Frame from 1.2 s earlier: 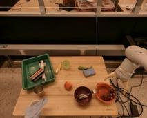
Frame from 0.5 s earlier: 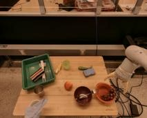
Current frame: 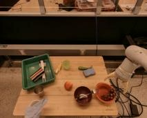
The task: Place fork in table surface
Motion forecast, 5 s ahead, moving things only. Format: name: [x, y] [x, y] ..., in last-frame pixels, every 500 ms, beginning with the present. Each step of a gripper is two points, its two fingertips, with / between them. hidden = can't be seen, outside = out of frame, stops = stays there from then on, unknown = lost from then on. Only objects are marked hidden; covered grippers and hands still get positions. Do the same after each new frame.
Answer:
robot's right gripper: [123, 92]/[105, 81] [123, 92]/[105, 81] [123, 92]/[105, 81] [119, 93]/[102, 80] [113, 91]/[97, 78] [112, 92]/[97, 78] [104, 96]/[93, 81] [102, 98]/[92, 83] [97, 96]/[92, 88] [95, 94]/[92, 90] [96, 91]/[93, 86]

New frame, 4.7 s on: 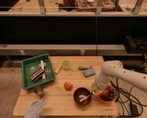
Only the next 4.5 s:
metal fork: [88, 96] [92, 92] [94, 88] [94, 83] [94, 78] [95, 76] [90, 81] [89, 82] [88, 82] [88, 82]
robot's right gripper: [95, 93]/[92, 89] [97, 88]/[94, 84] [96, 84]/[93, 80] [96, 80]/[92, 76] [99, 68]/[95, 64] [95, 71]/[92, 68] [91, 77]/[88, 73] [90, 78]/[87, 74] [89, 79]/[87, 75] [93, 79]/[87, 70]

